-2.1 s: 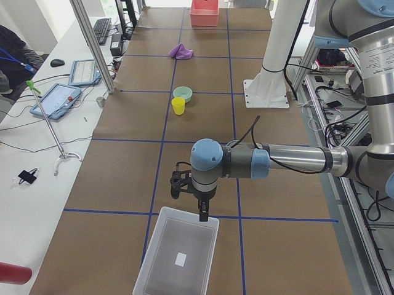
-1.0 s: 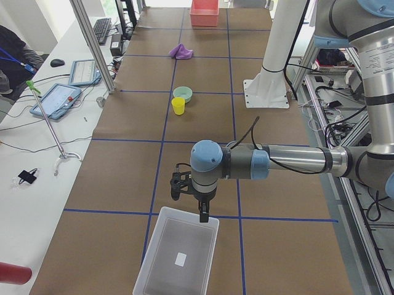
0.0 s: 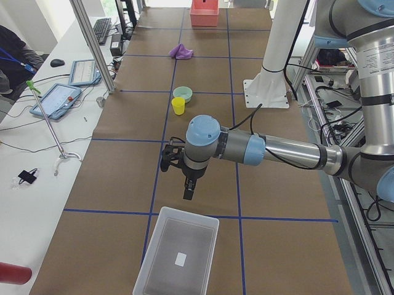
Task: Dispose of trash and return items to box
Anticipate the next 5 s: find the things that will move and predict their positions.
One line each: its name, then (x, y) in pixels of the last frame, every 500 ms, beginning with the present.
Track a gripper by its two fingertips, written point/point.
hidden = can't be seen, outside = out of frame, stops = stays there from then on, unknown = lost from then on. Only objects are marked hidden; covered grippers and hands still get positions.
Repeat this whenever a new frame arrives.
yellow cup: (179, 106) (179, 106) (179, 106) (179, 106) (179, 105) (179, 105) (174, 120) (168, 140) (161, 161) (169, 200) (179, 235)
robot's left gripper: (182, 192)/(188, 171) (168, 170)/(177, 151) (163, 122)/(170, 107) (167, 106)/(172, 94) (173, 108)/(177, 100) (175, 110)/(177, 107) (174, 100)/(174, 100) (159, 109)/(159, 108) (149, 154)/(149, 153) (164, 207)/(164, 206) (171, 246)/(171, 246)

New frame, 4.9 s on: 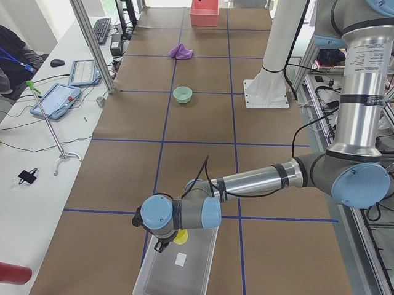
yellow cup: (180, 234) (177, 238) (175, 242) (175, 245) stops
robot's left gripper: (171, 238)/(171, 237) (171, 250)/(172, 250) (170, 247)/(171, 244) (161, 244)/(167, 234) (143, 201)/(152, 182) (156, 141)/(161, 125) (175, 112)/(177, 100) (177, 106)/(179, 94) (183, 104)/(184, 95) (182, 103)/(183, 101) (182, 95)/(182, 95)

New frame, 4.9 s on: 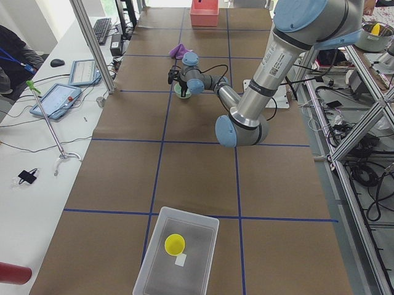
pale green bowl: (183, 90) (176, 89) (164, 106) (151, 141) (140, 193) (151, 257) (163, 261) (174, 265) (186, 268) (186, 274) (185, 280)
robot's left gripper: (182, 97)/(182, 97) (175, 97)/(175, 97) (159, 117)/(159, 116) (138, 155)/(138, 155) (127, 216)/(127, 215) (141, 267)/(141, 267) (172, 283)/(172, 283) (180, 287)/(181, 287) (179, 287)/(179, 286) (174, 289)/(179, 282) (146, 281)/(160, 256)

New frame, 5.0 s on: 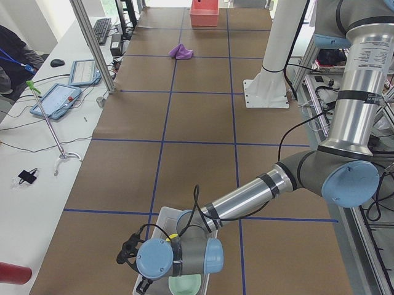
robot's left gripper: (146, 281)/(160, 256) (135, 237)/(144, 213) (157, 202)/(162, 182) (187, 207)/(191, 186) (198, 211)/(200, 189) stops
robot's right gripper: (199, 3)/outside (199, 3)/outside (199, 4)/outside (199, 4)/outside (197, 4)/outside (186, 11)/(188, 8) (177, 33)/(180, 28) (176, 49)/(179, 43) (179, 49)/(180, 45) stops

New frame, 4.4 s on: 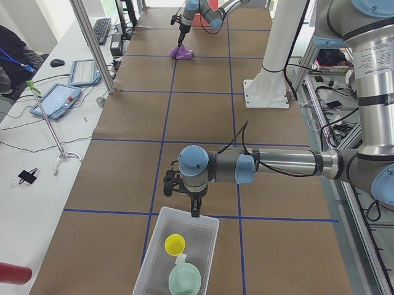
purple cloth: (181, 52) (181, 46) (181, 41) (180, 35) (189, 23) (199, 12) (207, 2) (208, 5) (208, 8) (208, 11) (207, 12)
robot's left gripper: (197, 212)/(199, 190) (197, 212)/(199, 190) (197, 212)/(199, 190) (198, 215)/(199, 193) (202, 218)/(203, 195) stops
robot's right gripper: (179, 48)/(180, 45) (180, 48)/(181, 46) (181, 44)/(181, 44) (180, 26)/(180, 26) (189, 4)/(189, 3) outside outside outside (206, 1)/outside (199, 2)/outside (199, 3)/outside

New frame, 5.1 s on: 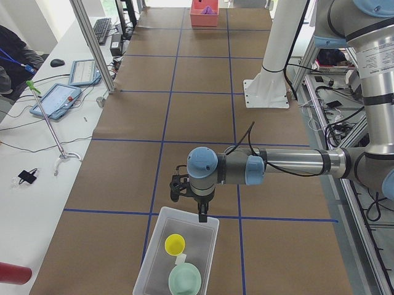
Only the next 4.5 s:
robot's right gripper: (200, 4)/outside (203, 8)/(202, 2) (208, 9)/(205, 4) (207, 3)/outside outside stops

